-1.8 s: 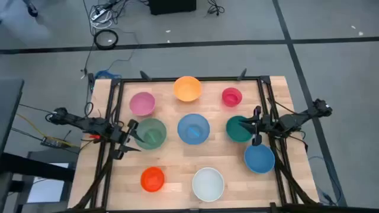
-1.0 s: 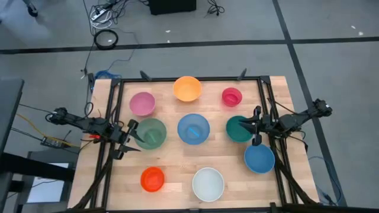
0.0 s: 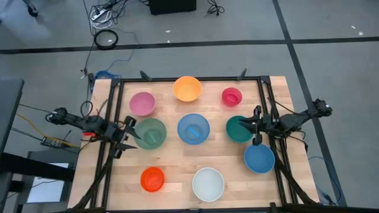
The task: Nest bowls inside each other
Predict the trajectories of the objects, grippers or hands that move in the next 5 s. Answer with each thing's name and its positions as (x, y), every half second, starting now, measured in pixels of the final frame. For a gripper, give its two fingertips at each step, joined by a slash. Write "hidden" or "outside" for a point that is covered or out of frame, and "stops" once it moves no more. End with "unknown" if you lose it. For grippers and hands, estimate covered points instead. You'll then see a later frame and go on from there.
robot's left gripper: (140, 140)/(136, 148) (127, 125)/(123, 134) (122, 118)/(118, 127) (134, 113)/(132, 120) (148, 109)/(150, 115) (158, 111)/(162, 118) (153, 115)/(158, 122) (152, 112)/(160, 121) (159, 110)/(167, 119) stops
robot's right gripper: (239, 122)/(239, 120) (250, 112)/(250, 110) (252, 111)/(252, 109) (251, 111)/(251, 109) (236, 113)/(237, 111) (219, 115)/(220, 113) (213, 117)/(216, 113) (212, 114)/(217, 109) (208, 117)/(213, 112) (203, 120)/(207, 116) (203, 122)/(207, 118)

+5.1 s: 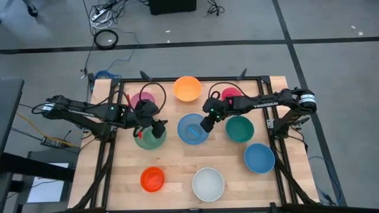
translucent blue bowl: (194, 129) (192, 130) (196, 134) (181, 132) (166, 129) (151, 128) (153, 132) stops
robot's left gripper: (160, 112)/(168, 121) (160, 112)/(168, 121) (160, 112)/(168, 121) (156, 112)/(163, 122) (153, 107)/(157, 117) (150, 103)/(153, 114) (150, 107)/(152, 119) (150, 108)/(152, 119) (149, 108)/(152, 119) (145, 105)/(148, 115) (132, 111)/(141, 119)
robot's right gripper: (203, 123)/(207, 119) (202, 125)/(204, 122) (203, 123)/(203, 122) (186, 119)/(186, 119) (174, 109)/(174, 109) (156, 112)/(156, 112) (156, 117)/(156, 117) (160, 120)/(161, 118) (153, 121)/(154, 117) (147, 112)/(148, 109) (165, 116)/(167, 112)

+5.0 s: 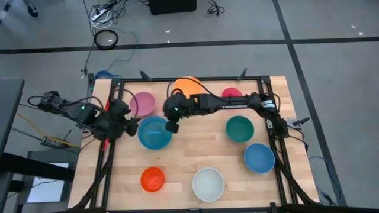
translucent blue bowl: (155, 133) (155, 133) (155, 133) (155, 133) (155, 133) (155, 133) (155, 133) (155, 133) (155, 133) (162, 137) (165, 139)
translucent green bowl: (155, 133) (155, 133) (155, 133) (155, 133) (155, 133) (155, 133) (155, 133) (155, 133) (155, 134) (162, 138) (165, 140)
robot's left gripper: (132, 111)/(141, 119) (137, 118)/(146, 125) (156, 113)/(164, 123) (168, 114)/(173, 126) (151, 115)/(159, 122) (141, 112)/(150, 118) (143, 119)/(152, 125) (145, 117)/(153, 123) (143, 122)/(151, 128) (152, 126)/(161, 132) (154, 118)/(162, 125)
robot's right gripper: (165, 116)/(167, 112) (178, 116)/(179, 111) (191, 121)/(192, 116) (195, 126)/(196, 122) (196, 126)/(198, 121) (197, 127)/(198, 122) (196, 125)/(197, 120) (195, 123)/(197, 119) (195, 123)/(196, 119) (195, 123)/(196, 119) (190, 123)/(192, 119)

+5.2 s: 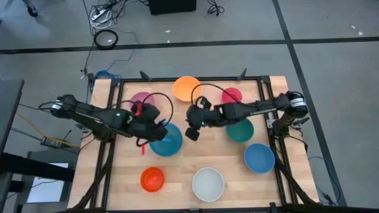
robot's left gripper: (157, 110)/(165, 119) (144, 102)/(153, 111) (146, 113)/(155, 121) (152, 125)/(162, 131) (153, 131)/(162, 136) (156, 132)/(164, 138) (154, 133)/(163, 139) (154, 134)/(163, 140) (154, 136)/(162, 142) (158, 118)/(168, 126) (153, 111)/(163, 119)
robot's right gripper: (186, 119)/(188, 116) (187, 101)/(189, 98) (185, 110)/(186, 107) (181, 114)/(182, 110) (181, 114)/(182, 111) (181, 114)/(182, 111) (181, 114)/(182, 111) (181, 115)/(182, 111) (181, 115)/(182, 112) (188, 108)/(189, 105) (188, 107)/(189, 104)

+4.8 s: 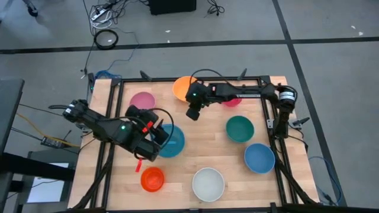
light orange bowl: (187, 89) (187, 89) (187, 89) (187, 89) (188, 89) (188, 88) (192, 89) (195, 88) (187, 100) (194, 109) (201, 117)
robot's right gripper: (189, 107)/(191, 104) (185, 105)/(186, 99) (189, 102)/(191, 95) (186, 105)/(189, 98) (187, 104)/(190, 97) (188, 101)/(191, 96) (190, 106)/(192, 101) (191, 103)/(191, 103) (184, 117)/(184, 117) (186, 130)/(186, 130) (198, 135)/(198, 135)

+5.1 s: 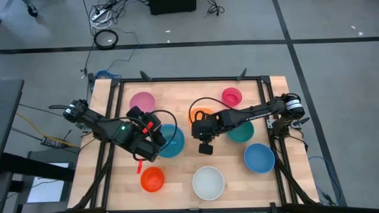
light orange bowl: (202, 119) (205, 120) (207, 120) (197, 123) (186, 127) (173, 131) (171, 131) (171, 134) (169, 139) stops
robot's left gripper: (153, 115)/(161, 125) (152, 118)/(160, 128) (150, 123)/(159, 133) (148, 124)/(157, 133) (144, 119)/(152, 128) (142, 115)/(149, 123) stops
robot's right gripper: (200, 138)/(200, 138) (202, 139)/(202, 139) (201, 137)/(201, 137) (195, 137)/(195, 137) (179, 147)/(179, 147) (171, 147)/(171, 147) (170, 147)/(170, 147) (171, 149)/(171, 148) (172, 154)/(172, 149) (205, 137)/(206, 132) (233, 140)/(235, 136)

